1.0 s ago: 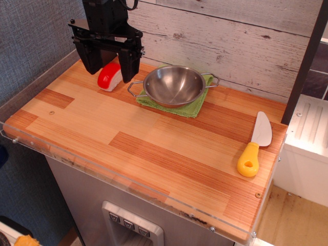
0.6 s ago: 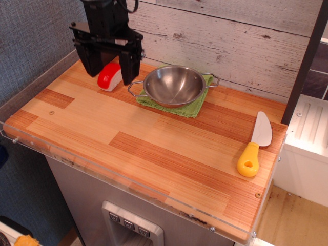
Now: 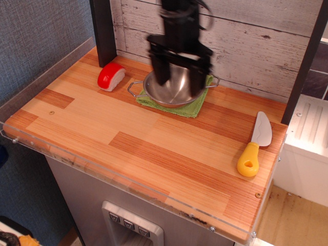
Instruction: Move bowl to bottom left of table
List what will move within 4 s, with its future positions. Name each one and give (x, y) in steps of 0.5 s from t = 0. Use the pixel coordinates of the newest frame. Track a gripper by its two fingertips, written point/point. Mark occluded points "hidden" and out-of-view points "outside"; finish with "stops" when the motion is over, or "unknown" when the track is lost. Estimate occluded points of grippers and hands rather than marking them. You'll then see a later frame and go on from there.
silver metal bowl with handles: (174, 86) (174, 86) (174, 86) (158, 85) (105, 88) (51, 92) (44, 99) (44, 103) (45, 105)
black robot gripper: (162, 84)/(196, 96) (181, 98)/(208, 110) (184, 103)/(200, 112) (172, 92)/(182, 99) (117, 90)/(127, 96) (62, 88)/(72, 92) (56, 98)/(66, 102) (59, 110)/(73, 113) (51, 75)/(83, 81)

